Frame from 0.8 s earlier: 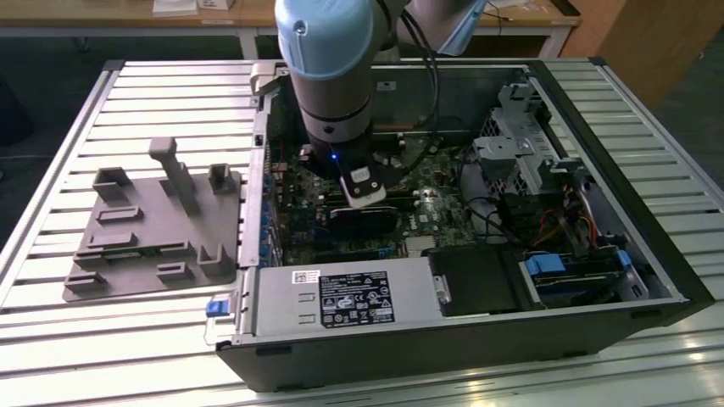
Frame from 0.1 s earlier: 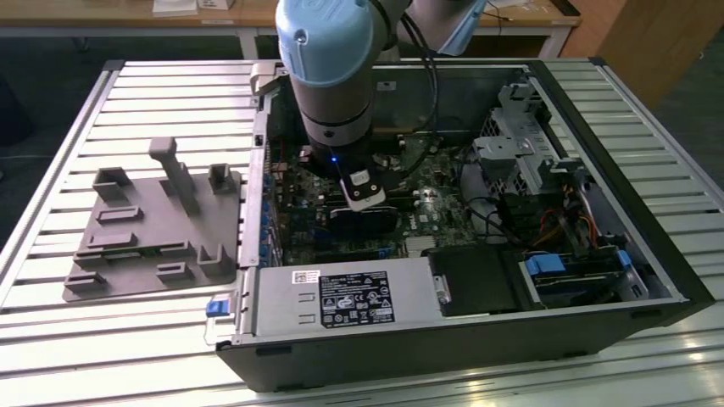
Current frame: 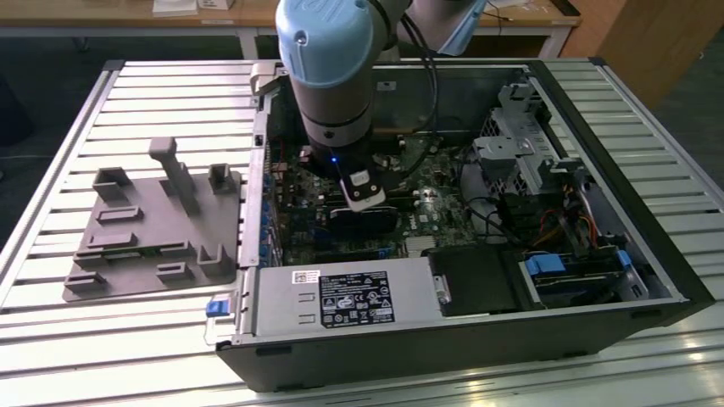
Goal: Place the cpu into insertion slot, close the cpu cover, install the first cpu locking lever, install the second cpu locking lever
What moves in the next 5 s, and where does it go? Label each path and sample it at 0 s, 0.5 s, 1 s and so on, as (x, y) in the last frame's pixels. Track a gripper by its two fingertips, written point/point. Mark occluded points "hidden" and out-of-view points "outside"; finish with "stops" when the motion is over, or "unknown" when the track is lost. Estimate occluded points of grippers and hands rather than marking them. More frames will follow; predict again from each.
gripper: (349, 192)/(349, 192) (349, 192)/(349, 192) (348, 192)/(348, 192) (348, 193)/(347, 193) (347, 193)/(347, 193) (348, 189)/(347, 189) (348, 185)/(348, 185) (349, 183)/(349, 183) (355, 186)/(355, 186) (363, 188)/(363, 188) (369, 187)/(369, 187)

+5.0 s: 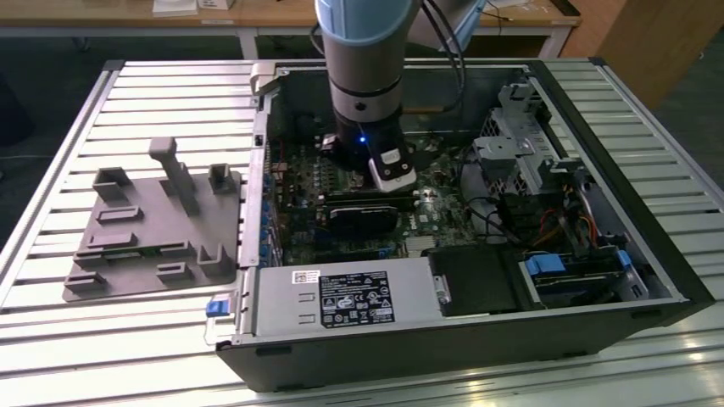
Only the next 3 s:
gripper: (369, 187)/(369, 187) (371, 183)/(371, 183) (373, 180)/(373, 180) (375, 178)/(375, 178) (376, 175)/(376, 175) stops

